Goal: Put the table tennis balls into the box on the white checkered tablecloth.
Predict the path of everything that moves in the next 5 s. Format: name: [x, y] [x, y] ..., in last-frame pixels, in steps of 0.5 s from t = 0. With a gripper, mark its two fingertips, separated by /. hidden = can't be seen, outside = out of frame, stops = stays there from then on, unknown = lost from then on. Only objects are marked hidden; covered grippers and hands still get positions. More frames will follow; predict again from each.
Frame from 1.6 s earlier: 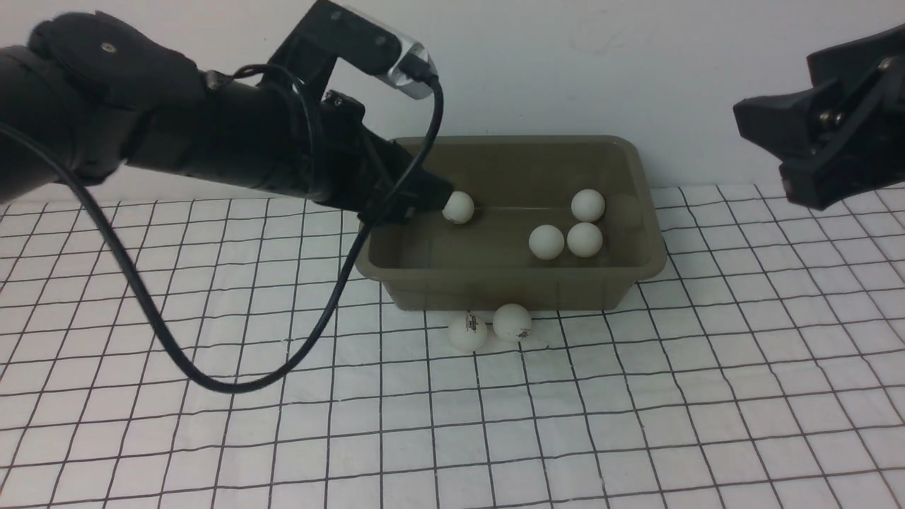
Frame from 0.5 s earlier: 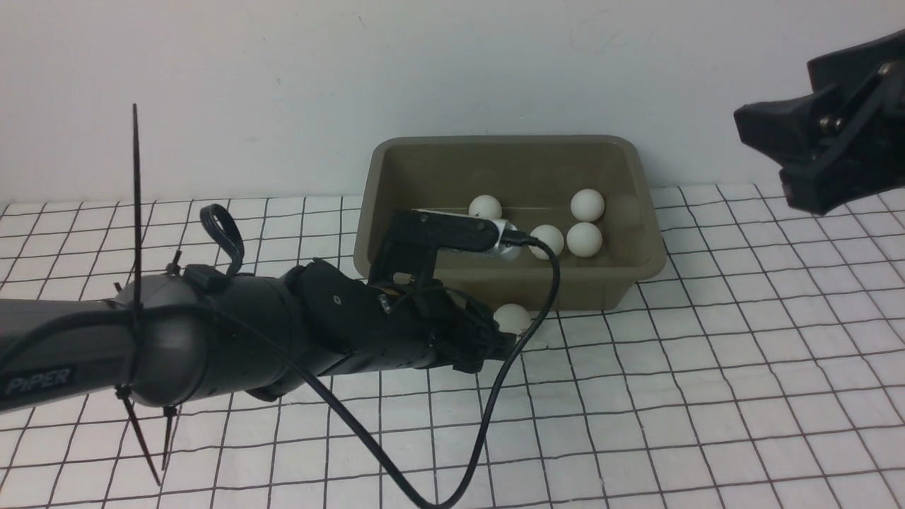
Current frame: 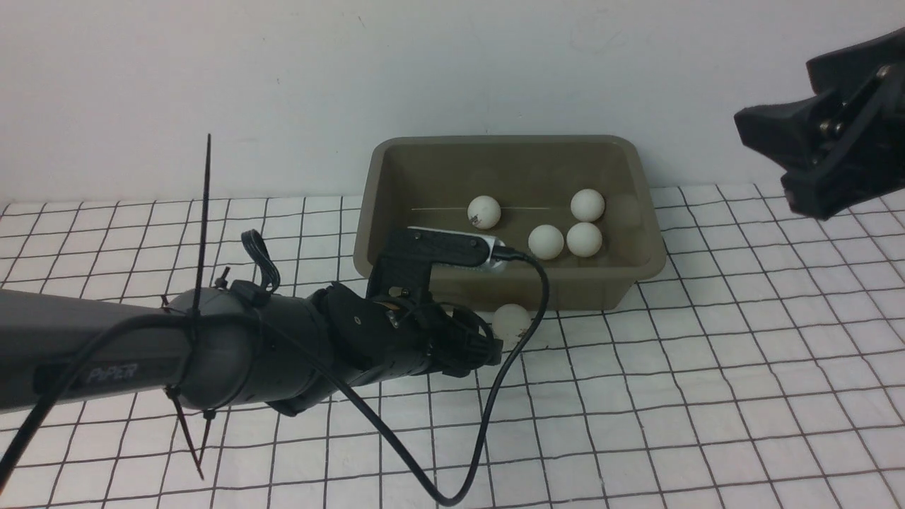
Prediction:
robot's left gripper: [448, 321]/[487, 330] [458, 335]/[496, 344] [452, 338]/[486, 347] [482, 373]/[482, 373] [501, 353]/[501, 353] [509, 341]/[515, 343] [421, 309]/[468, 316] [420, 327]/[471, 330] [425, 327]/[476, 328] [440, 315]/[487, 324] [457, 293]/[503, 304]

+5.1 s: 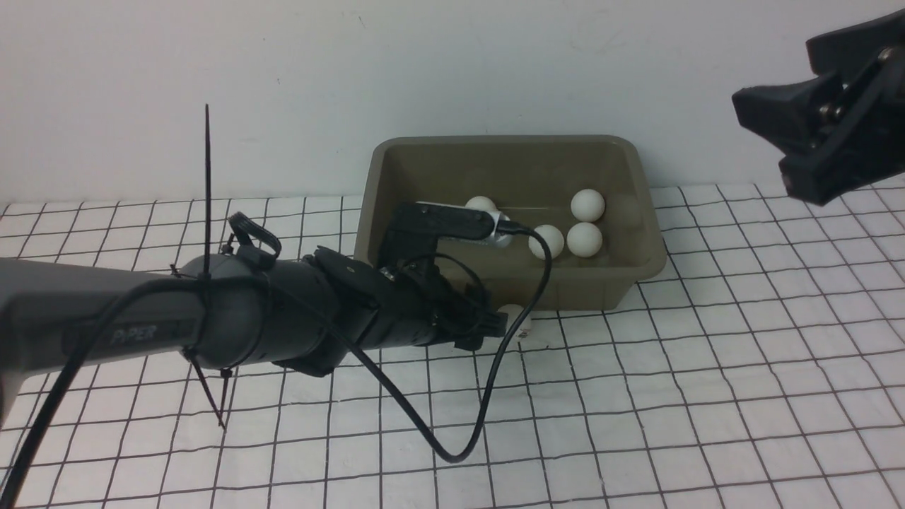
white table tennis ball: [546, 242] [543, 238] [539, 235] [534, 233] [527, 229] stops
robot's left gripper: [457, 293]/[503, 304] [446, 311]/[492, 323] [439, 323]/[485, 335] [438, 319]/[484, 331] [457, 326]/[468, 329] [485, 306]/[485, 306] [482, 306]/[505, 315] [449, 348]/[484, 365] [458, 343]/[491, 359] [447, 302]/[481, 322] [520, 354]/[549, 383]

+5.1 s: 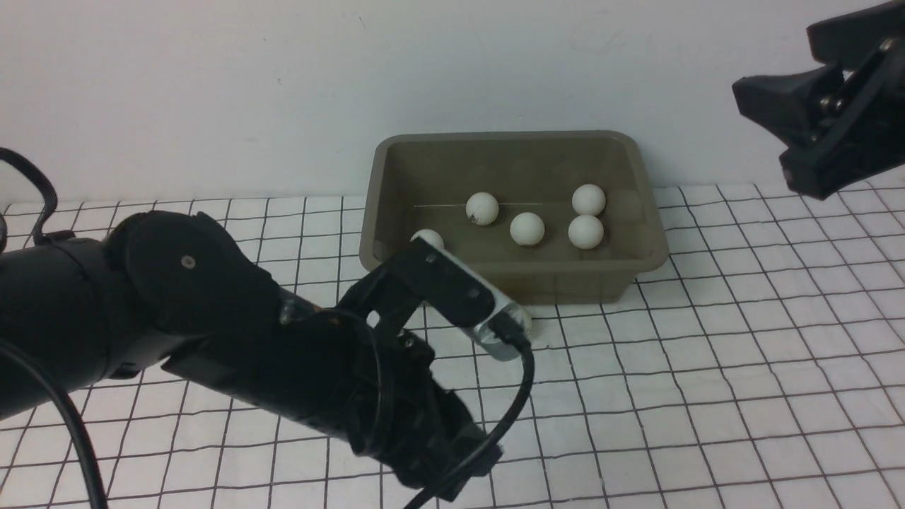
robot's left gripper: [493, 410]/[518, 439] [392, 348]/[415, 362] [411, 316]/[438, 337] [435, 335]/[472, 360] [449, 328]/[485, 350] [454, 317]/[491, 332] [456, 313]/[494, 327] [467, 299]/[504, 313] [468, 313]/[505, 327] [467, 312]/[494, 320] [458, 315]/[485, 324]
robot's right gripper: [746, 94]/[811, 46] [746, 87]/[812, 39] [746, 62]/[814, 13] [746, 73]/[813, 24] stops

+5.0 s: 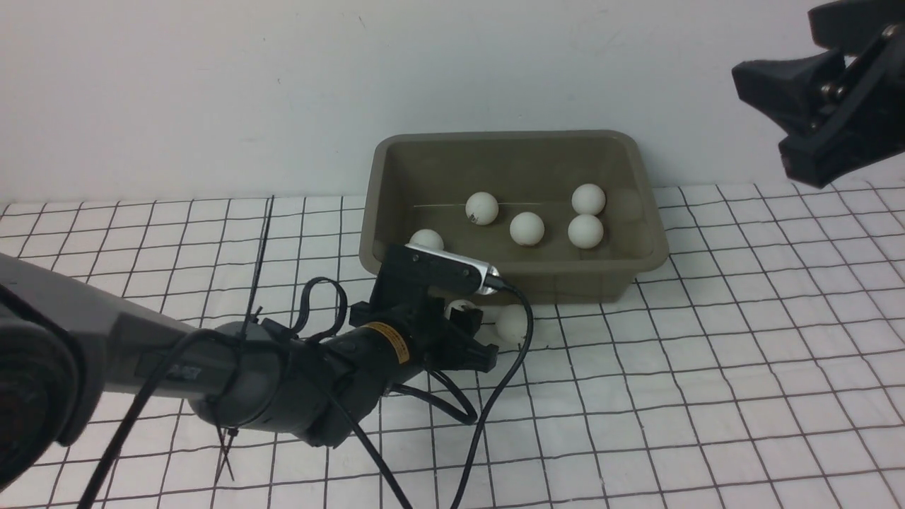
white table tennis ball: [462, 317] [465, 242] [440, 208] [475, 249] hidden hidden hidden hidden hidden hidden hidden
robot's left gripper: [458, 315]/[485, 324] [466, 246]/[496, 258] [458, 220]/[484, 233] [472, 187]/[498, 202] [514, 323]/[528, 336] [477, 328]/[493, 338] [512, 321]/[534, 337] [455, 293]/[477, 310] [452, 290]/[474, 307] [541, 387]/[564, 400] [540, 389]/[562, 402]

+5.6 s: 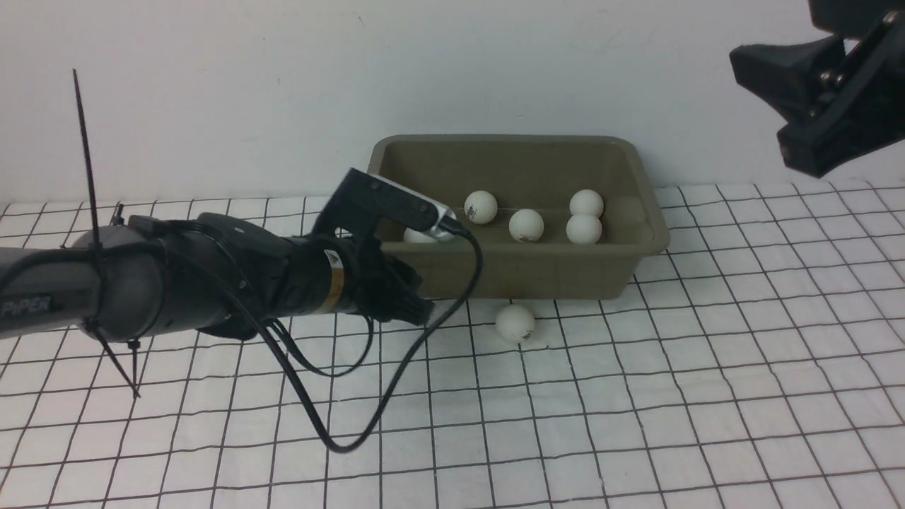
white table tennis ball: [481, 206] [481, 216] [492, 239] [518, 267] [536, 276] hidden hidden hidden hidden hidden hidden
white table tennis ball: [526, 225] [527, 211] [537, 208] [553, 209] [550, 211] [544, 213] stops
white table tennis ball: [585, 206] [593, 211] [598, 230] [591, 236] stops
white table tennis ball: [584, 229] [598, 235] [598, 256] stops
white table tennis ball: [421, 238] [421, 215] stops
robot's left gripper: [387, 275]/[410, 287] [326, 223]/[350, 238] [302, 207]/[327, 222] [200, 201]/[226, 219] [301, 324]/[327, 342] [469, 337]/[496, 357] [500, 337]/[539, 361] [525, 346]/[564, 363] [511, 332]/[549, 346] [505, 310]/[543, 324] [517, 336]/[554, 351]
robot's right gripper: [746, 61]/[814, 11] [747, 51]/[816, 1] [747, 49]/outside [747, 43]/outside [747, 38]/outside [747, 38]/outside [748, 25]/outside [747, 18]/outside stops

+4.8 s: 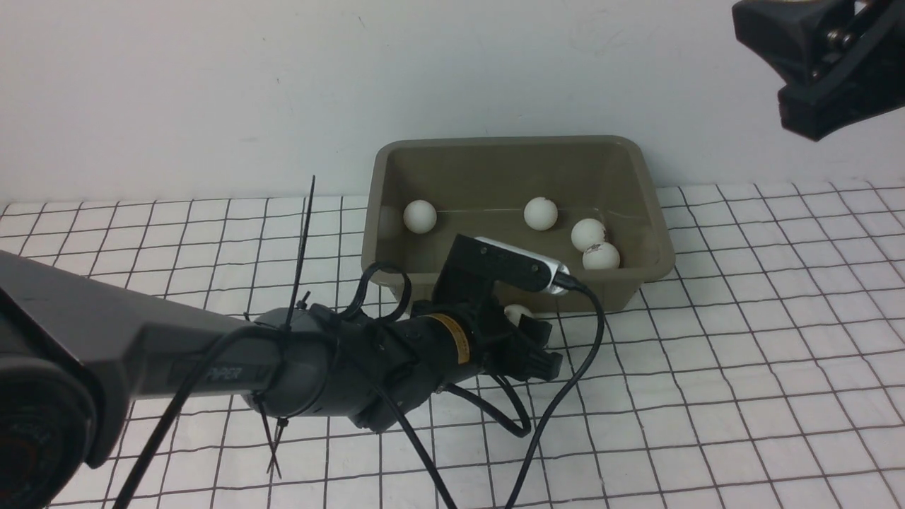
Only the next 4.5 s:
white table tennis ball: [516, 322] [532, 322] [543, 323] [554, 323] stops
robot's left gripper: [514, 327]/[552, 342] [525, 333]/[561, 348] [536, 343]/[553, 350] [561, 358]/[561, 358] [544, 359]/[544, 359] [321, 185]/[321, 185] [178, 199]/[202, 206] [140, 229]/[175, 243] [130, 222]/[164, 237] [127, 218]/[162, 233]
robot's right gripper: [747, 16]/outside [748, 16]/outside [748, 16]/outside [748, 16]/outside [747, 20]/outside [740, 151]/[803, 120] [700, 291]/[754, 271] [624, 338]/[679, 321] [571, 345]/[625, 333] [562, 357]/[614, 346]

